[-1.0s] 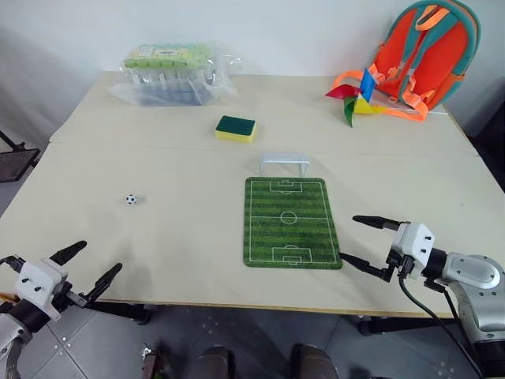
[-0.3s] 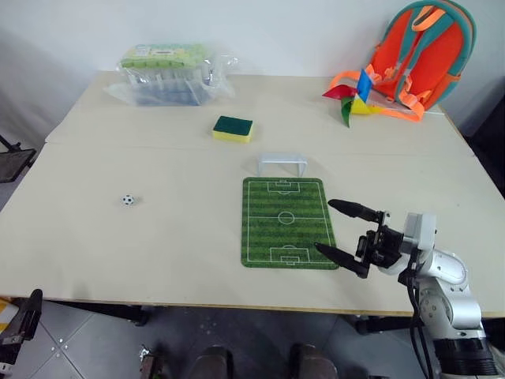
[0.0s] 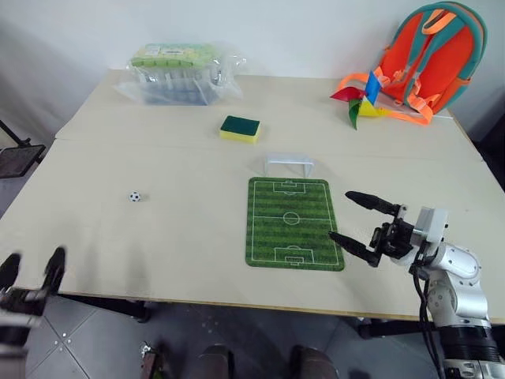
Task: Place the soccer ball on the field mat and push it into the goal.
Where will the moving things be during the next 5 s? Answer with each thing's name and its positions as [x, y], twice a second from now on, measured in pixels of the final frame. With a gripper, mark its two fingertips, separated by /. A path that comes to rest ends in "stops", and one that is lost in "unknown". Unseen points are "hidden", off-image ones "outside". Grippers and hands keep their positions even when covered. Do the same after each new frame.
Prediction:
small black-and-white soccer ball: [135, 197] [122, 203] [127, 201] [247, 233] [296, 251] [293, 251] [290, 252] [290, 252] [290, 252] [282, 217] [272, 173]
left gripper: [17, 253]/[62, 247] [107, 193]/[140, 195] [129, 193]/[141, 193] [255, 226]/[261, 236] [307, 243]/[310, 260] [305, 242]/[308, 266] [301, 235]/[306, 265] [259, 255]/[261, 273] [303, 266]/[305, 272] [273, 241]/[275, 247] [236, 213]/[239, 217]
right gripper: [346, 193]/[328, 233] [365, 204]/[346, 240] [368, 207]/[345, 242] [393, 232]/[376, 273] [403, 248]/[389, 291] [398, 251]/[384, 295] [393, 253]/[380, 298] [395, 248]/[380, 291] [402, 255]/[387, 298] [410, 239]/[386, 276] [417, 216]/[384, 246]

